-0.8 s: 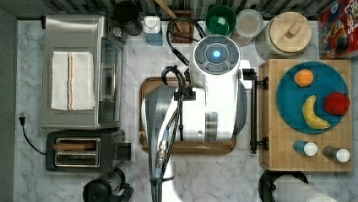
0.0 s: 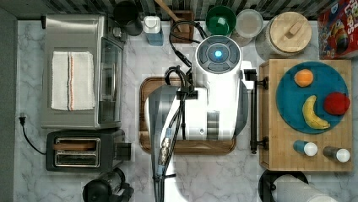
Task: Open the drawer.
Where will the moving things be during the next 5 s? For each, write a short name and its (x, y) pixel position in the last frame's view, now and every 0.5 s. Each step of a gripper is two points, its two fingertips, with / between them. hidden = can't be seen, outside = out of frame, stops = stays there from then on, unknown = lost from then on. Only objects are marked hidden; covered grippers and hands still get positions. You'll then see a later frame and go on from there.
gripper: (222, 102)/(201, 83) (230, 96)/(203, 88) (237, 105)/(210, 105) (259, 110)/(232, 110) (281, 112)/(253, 112) (283, 105)/(256, 104) (279, 97)/(252, 97) (276, 96)/(250, 95) (267, 107)/(243, 106) (265, 105)/(242, 105) (262, 108)/(239, 107)

